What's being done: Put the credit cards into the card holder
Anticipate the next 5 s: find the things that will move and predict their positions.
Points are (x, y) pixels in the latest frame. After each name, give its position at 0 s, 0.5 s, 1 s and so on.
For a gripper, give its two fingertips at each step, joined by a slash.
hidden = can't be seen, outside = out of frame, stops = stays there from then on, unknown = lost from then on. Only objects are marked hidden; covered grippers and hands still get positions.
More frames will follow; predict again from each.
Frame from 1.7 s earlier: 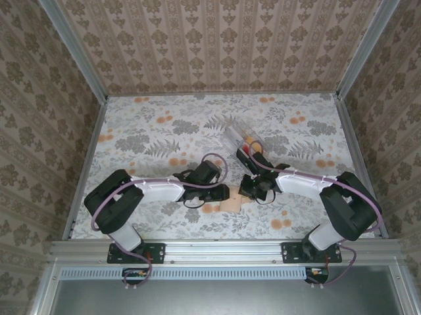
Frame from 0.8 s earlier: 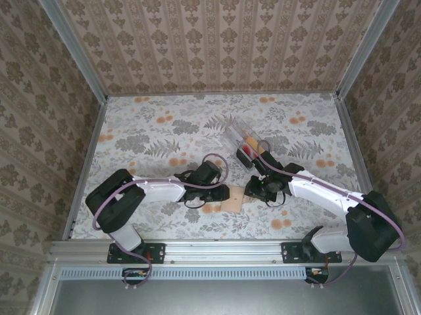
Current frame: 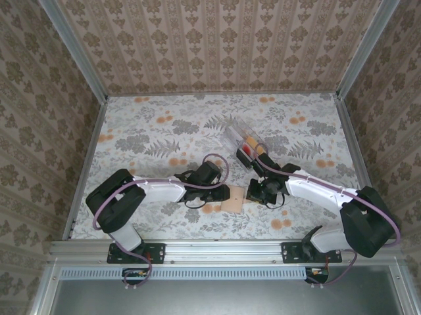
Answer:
robot's right gripper: (249, 199)/(253, 200) (251, 200)/(252, 200) (244, 197)/(245, 197) (237, 198)/(238, 199) (234, 198)/(235, 198) (235, 194)/(236, 194) (236, 197)/(236, 197) (237, 198)/(237, 198) (236, 198)/(237, 198) (239, 185)/(243, 186) (246, 196)/(247, 196)

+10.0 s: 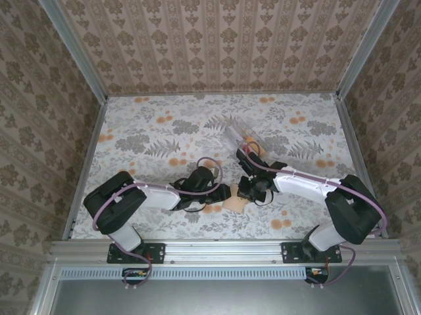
robot's left gripper: (224, 196)/(230, 194) (224, 196)/(230, 195) (224, 197)/(230, 196) (224, 197)/(229, 196) (224, 197)/(229, 196) (224, 197)/(230, 196) (182, 172)/(200, 170) (117, 163)/(141, 154) (111, 162)/(135, 156) (121, 152)/(144, 149) (127, 150)/(149, 149)
robot's right gripper: (241, 196)/(243, 197) (240, 196)/(242, 197) (238, 196)/(240, 197) (238, 198)/(238, 198) (240, 196)/(243, 197) (244, 197)/(246, 198) (289, 156)/(307, 162) (285, 153)/(306, 154) (287, 146)/(308, 148) stops

